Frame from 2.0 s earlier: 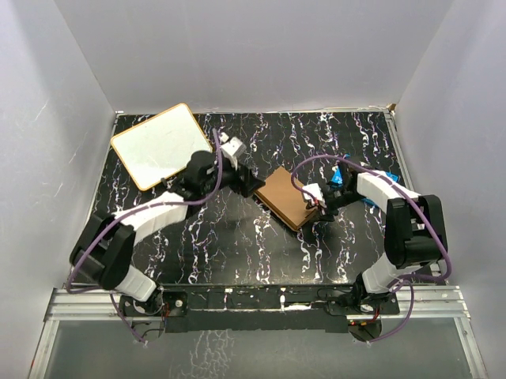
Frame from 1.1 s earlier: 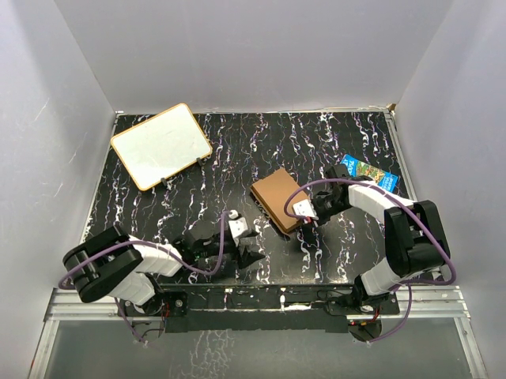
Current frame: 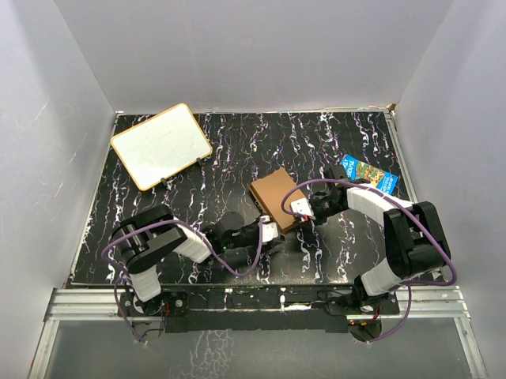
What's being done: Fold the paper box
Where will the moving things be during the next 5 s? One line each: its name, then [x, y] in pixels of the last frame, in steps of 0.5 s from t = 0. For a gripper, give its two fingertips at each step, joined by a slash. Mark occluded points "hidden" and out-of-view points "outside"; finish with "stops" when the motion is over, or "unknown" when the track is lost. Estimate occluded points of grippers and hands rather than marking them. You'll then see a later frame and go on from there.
robot's left gripper: [280, 227]/[283, 241] [280, 229]/[283, 242] [282, 230]/[284, 239] [282, 232]/[283, 237] [282, 232]/[282, 235] [280, 234]/[280, 238] [280, 233]/[280, 234] [278, 232]/[279, 233] [276, 231]/[276, 232] stops

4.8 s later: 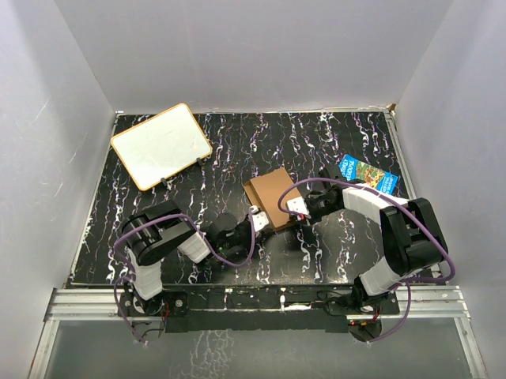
robot's left gripper: [273, 230]/[273, 230] [271, 229]/[272, 230] [270, 229]/[271, 230] [269, 229]/[270, 230] [269, 229]/[269, 229] [269, 228]/[269, 229] [272, 225]/[273, 226] [261, 206]/[273, 218] [240, 203]/[257, 198] [249, 204]/[266, 191] [259, 200]/[262, 197]

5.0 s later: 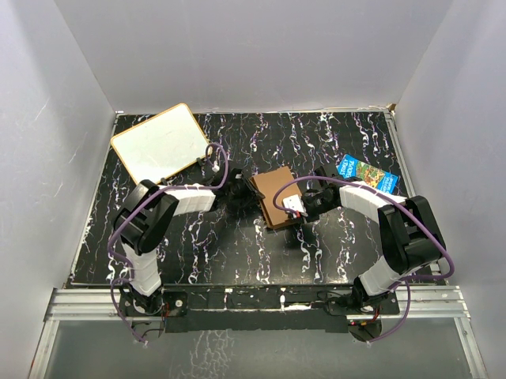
robot's left gripper: [259, 200]/[263, 197] [255, 203]/[264, 196] [246, 199]/[265, 187] [245, 187]/[259, 177] [254, 182]/[256, 180] [236, 195]/[255, 183] [231, 212]/[249, 201] [254, 222]/[271, 211] [267, 225]/[273, 220] [271, 222]/[273, 220] [250, 214]/[268, 206]

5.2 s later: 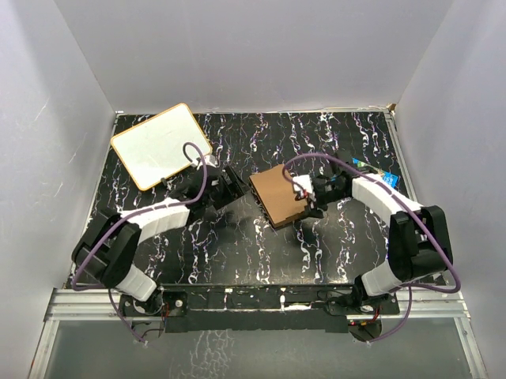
brown cardboard box: [280, 197] [280, 196] [280, 197] [277, 200] [274, 204] [272, 208] [274, 209] [276, 208] [279, 206] [282, 204] [282, 203]
robot's left gripper: [234, 198]/[250, 189] [245, 188]/[257, 181] [255, 180]/[257, 179] [245, 185]/[257, 180] [231, 202]/[249, 197] [240, 213]/[255, 202] [247, 212]/[259, 200] [255, 211]/[266, 199] [255, 210]/[266, 198] [260, 209]/[270, 197] [264, 207]/[273, 197]
robot's right gripper: [298, 216]/[295, 201] [295, 183]/[300, 180] [293, 187]/[297, 186] [292, 188]/[298, 187] [291, 196]/[294, 196] [285, 200]/[287, 200] [291, 197]/[293, 197] [293, 197]/[296, 199] [295, 198]/[297, 199] stops

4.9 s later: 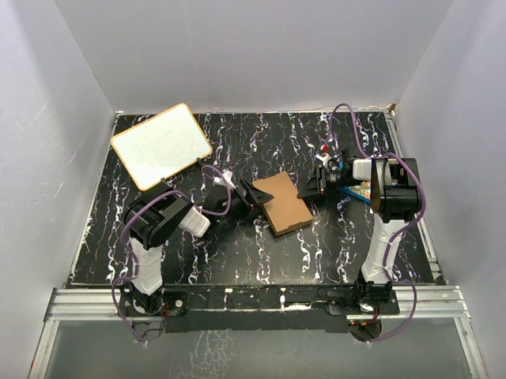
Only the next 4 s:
brown cardboard box: [282, 204] [283, 203] [266, 202] [247, 201] [227, 203] [209, 214] [191, 224] stops
robot's left gripper: [264, 207]/[273, 197] [266, 205]/[273, 196] [268, 205]/[272, 201] [259, 200]/[263, 197] [204, 194]/[212, 191] [168, 211]/[177, 212] [174, 208]/[202, 215] [202, 204]/[229, 204] [187, 153]/[214, 150]
robot's right gripper: [299, 196]/[300, 198] [299, 196]/[301, 198] [299, 196]/[301, 197] [303, 189]/[308, 190] [308, 184]/[313, 183] [309, 184]/[313, 183] [309, 184]/[314, 183] [311, 188]/[316, 186] [330, 147]/[351, 128]

